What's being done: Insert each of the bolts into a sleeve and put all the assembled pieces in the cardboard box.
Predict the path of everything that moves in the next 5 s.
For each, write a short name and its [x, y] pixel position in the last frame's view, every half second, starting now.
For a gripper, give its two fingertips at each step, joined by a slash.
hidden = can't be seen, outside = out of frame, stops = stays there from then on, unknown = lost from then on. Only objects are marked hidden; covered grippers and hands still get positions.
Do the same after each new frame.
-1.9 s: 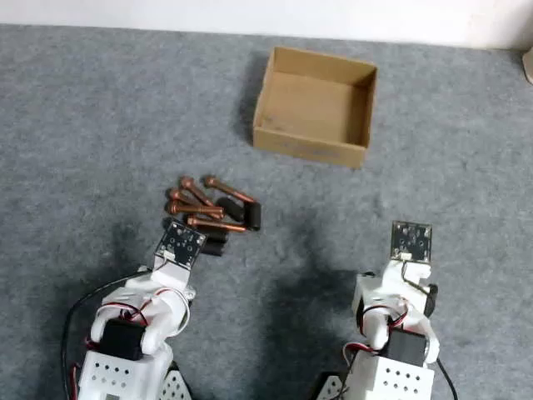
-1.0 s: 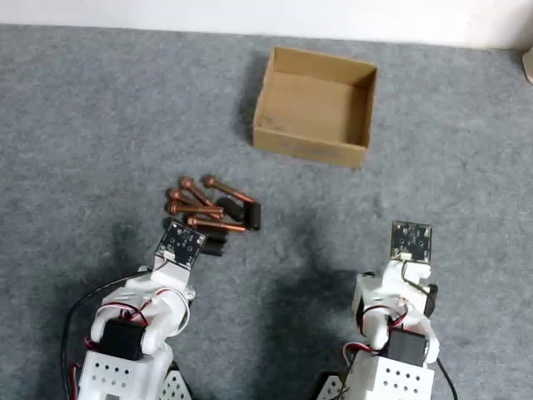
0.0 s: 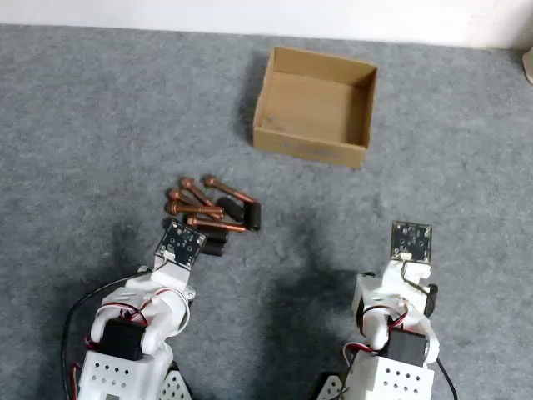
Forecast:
left gripper: [167, 271]/[172, 273] [167, 271]/[172, 273] [167, 271]/[172, 273] [167, 271]/[172, 273] [168, 269]/[174, 272] [138, 240]/[145, 243] [97, 195]/[103, 198] [118, 203]/[126, 205] [132, 212]/[141, 213] stops
right gripper: [369, 273]/[377, 276] [369, 273]/[377, 276] [369, 273]/[377, 276] [369, 273]/[377, 276] [369, 269]/[377, 273] [374, 260]/[382, 264] [364, 243]/[372, 246] [300, 227]/[314, 227] [244, 208]/[267, 207] [234, 209]/[259, 210] [229, 210]/[256, 213]

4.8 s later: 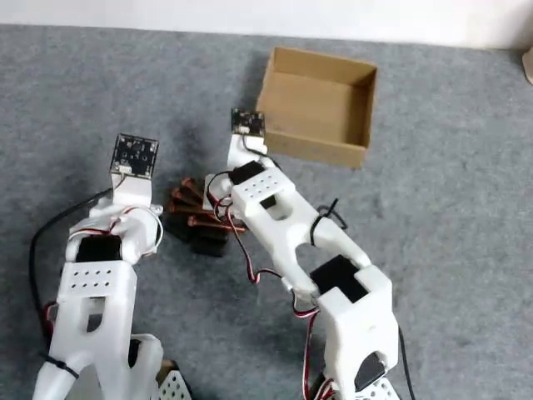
copper bolt: hidden hidden hidden [235, 186] [235, 186] [235, 186] [235, 186] [235, 186] [235, 186] [232, 192] [232, 196]
black sleeve: hidden hidden hidden [238, 220] [242, 234] stops
left gripper: [130, 210]/[140, 211] [130, 210]/[140, 211] [130, 210]/[140, 211] [130, 210]/[140, 211] [130, 210]/[140, 211] [130, 211]/[140, 212] [135, 201]/[146, 202] [183, 178]/[203, 178] [198, 185]/[222, 176] [204, 192]/[225, 180] [201, 195]/[223, 183]
right gripper: [227, 210]/[254, 212] [232, 211]/[258, 214] [237, 211]/[262, 217] [243, 212]/[265, 218] [248, 212]/[266, 218] [257, 210]/[275, 213] [333, 202]/[351, 206] [359, 214]/[377, 218] stops

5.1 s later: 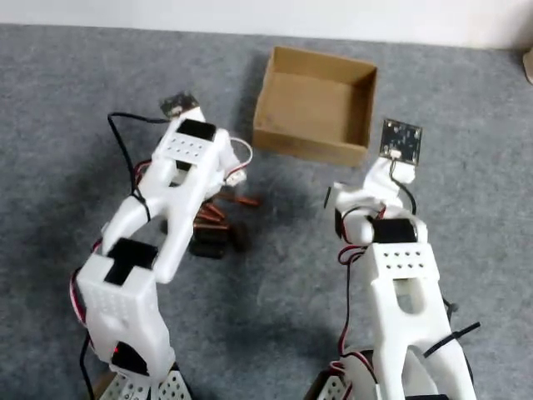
copper bolt: [232, 197] [234, 195] [232, 191] [222, 193] [228, 171] [234, 155] [241, 169] [247, 181] [251, 191] [256, 202] [264, 215]
black sleeve: hidden hidden hidden hidden hidden [290, 205] [278, 209] [270, 214] [268, 219] [266, 225] [267, 225]
left gripper: [200, 195]/[222, 183] [213, 199]/[234, 187] [226, 193]/[236, 187] [217, 190]/[228, 188] [223, 174]/[236, 173] [231, 163]/[243, 163] [238, 174]/[253, 174] [244, 184]/[259, 184] [247, 193]/[263, 193] [251, 202]/[266, 203] [245, 203]/[279, 212]
right gripper: [361, 217]/[379, 221] [361, 218]/[378, 223] [361, 219]/[378, 223] [361, 219]/[378, 223] [317, 209]/[334, 207] [279, 201]/[296, 194] [268, 204]/[283, 195] [260, 209]/[275, 198] [258, 214]/[274, 204] [256, 220]/[273, 210] [257, 220]/[274, 210]

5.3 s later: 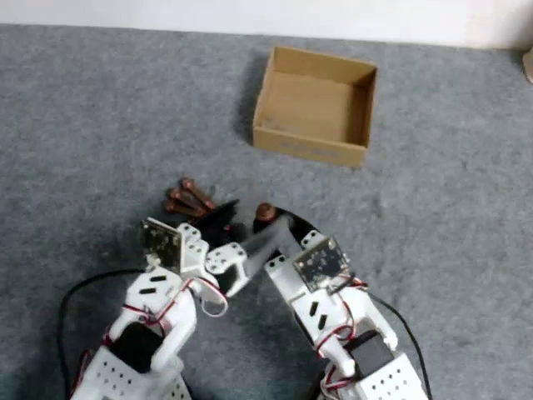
copper bolt: [270, 224] [271, 223] [287, 213] [327, 158] [347, 97] hidden hidden [355, 125] stops
black sleeve: [269, 224] [270, 225] [286, 214] [326, 159] [347, 98] hidden hidden [356, 127] stops
left gripper: [238, 201]/[290, 218] [233, 183]/[274, 195] [187, 177]/[196, 177] [172, 188]/[182, 188] [162, 195]/[173, 195] [162, 193]/[173, 193] [159, 192]/[171, 192] [154, 192]/[166, 191] [156, 190]/[174, 187] [176, 191]/[199, 188] [184, 201]/[208, 195]
right gripper: [257, 219]/[276, 208] [259, 220]/[280, 210] [275, 209]/[294, 200] [316, 156]/[336, 151] [341, 104]/[360, 102] [344, 117]/[365, 116] [331, 138]/[356, 135] [293, 171]/[326, 162] [275, 239]/[297, 227] [291, 227]/[315, 219] [305, 220]/[330, 214]

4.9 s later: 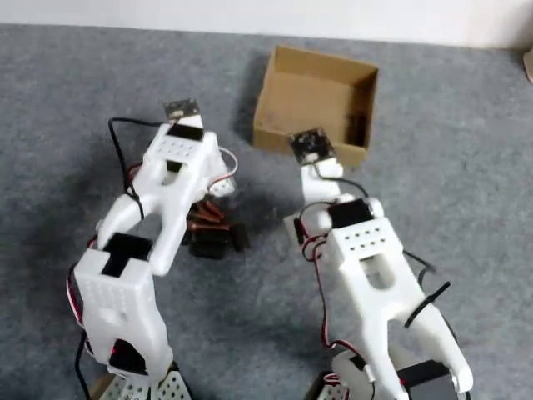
copper bolt: [205, 198] [205, 198] [198, 202] [172, 200] [158, 198] [163, 201] [169, 205] [171, 206] [169, 206] [162, 205] [157, 204]
copper bolt: [196, 205] [196, 205] [182, 209] [173, 209] [169, 207] stops
copper bolt: [193, 212] [193, 212] [181, 215] [169, 219] [167, 227] stops
black sleeve: [177, 231] [177, 231] [174, 237] [170, 239] [164, 244] stops
black sleeve: [211, 237] [211, 237] [209, 246] [207, 247] [206, 246] stops
black sleeve: [207, 250] [207, 250] [206, 259] stops
left gripper: [185, 202]/[210, 198] [182, 196]/[202, 185] [188, 194]/[200, 190] [162, 188]/[173, 184] [145, 189]/[156, 182] [153, 191]/[163, 186] [160, 193]/[170, 189] [162, 194]/[173, 191] [160, 194]/[171, 191] [154, 194]/[165, 191] [148, 193]/[159, 189]
right gripper: [306, 219]/[331, 213] [305, 223]/[330, 216] [277, 232]/[301, 225] [244, 246]/[268, 236] [233, 249]/[255, 237] [232, 249]/[253, 236] [230, 248]/[251, 234] [232, 248]/[250, 230] [226, 248]/[240, 228] [222, 248]/[235, 229] [217, 246]/[231, 227]

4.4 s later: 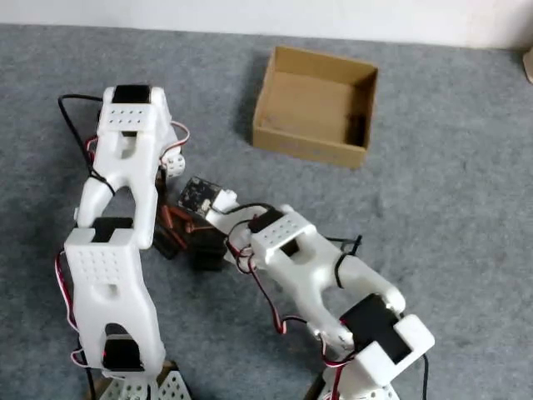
copper bolt: [163, 205] [158, 204] [153, 203] [146, 202] [133, 199] [133, 201] [145, 205] [157, 208] [172, 190] [213, 181] [245, 213]
copper bolt: [169, 207] [169, 207] [169, 207] [169, 206] [165, 204] [160, 198] [160, 198] [160, 198] hidden [160, 198] [160, 198]
copper bolt: [212, 227] [212, 227] [212, 227] [213, 227] [212, 226] [208, 225] hidden hidden [258, 252] [258, 251] [264, 247]
left gripper: [155, 194]/[166, 191] [149, 193]/[160, 189] [144, 192]/[154, 188] [136, 190]/[147, 186] [123, 188]/[133, 184] [123, 189]/[133, 185] [136, 193]/[147, 190] [149, 197]/[161, 195] [164, 181]/[178, 180] [206, 171]/[224, 167] [237, 206]/[256, 204]
right gripper: [222, 248]/[236, 229] [218, 246]/[232, 227] [214, 244]/[227, 226] [210, 242]/[223, 224] [207, 239]/[218, 223] [211, 235]/[219, 223] [229, 246]/[237, 235] [247, 257]/[256, 247] [252, 253]/[263, 242] [249, 251]/[261, 240] [252, 251]/[266, 239]

